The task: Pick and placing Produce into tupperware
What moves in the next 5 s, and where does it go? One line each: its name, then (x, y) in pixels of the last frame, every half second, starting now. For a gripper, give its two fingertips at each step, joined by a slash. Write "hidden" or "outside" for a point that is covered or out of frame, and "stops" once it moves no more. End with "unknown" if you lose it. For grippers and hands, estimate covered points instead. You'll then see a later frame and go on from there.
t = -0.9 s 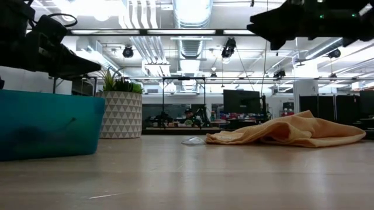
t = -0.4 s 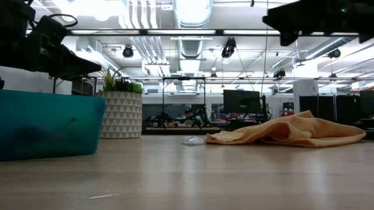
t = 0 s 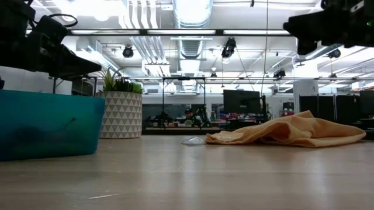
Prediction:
left gripper: (101, 67)/(98, 65) (101, 67)/(98, 65) (97, 56)/(95, 57) (95, 53)/(92, 55) (92, 48)/(89, 51) stops
right gripper: (289, 19)/(283, 26) (290, 46)/(287, 51) (290, 52)/(288, 56) stops

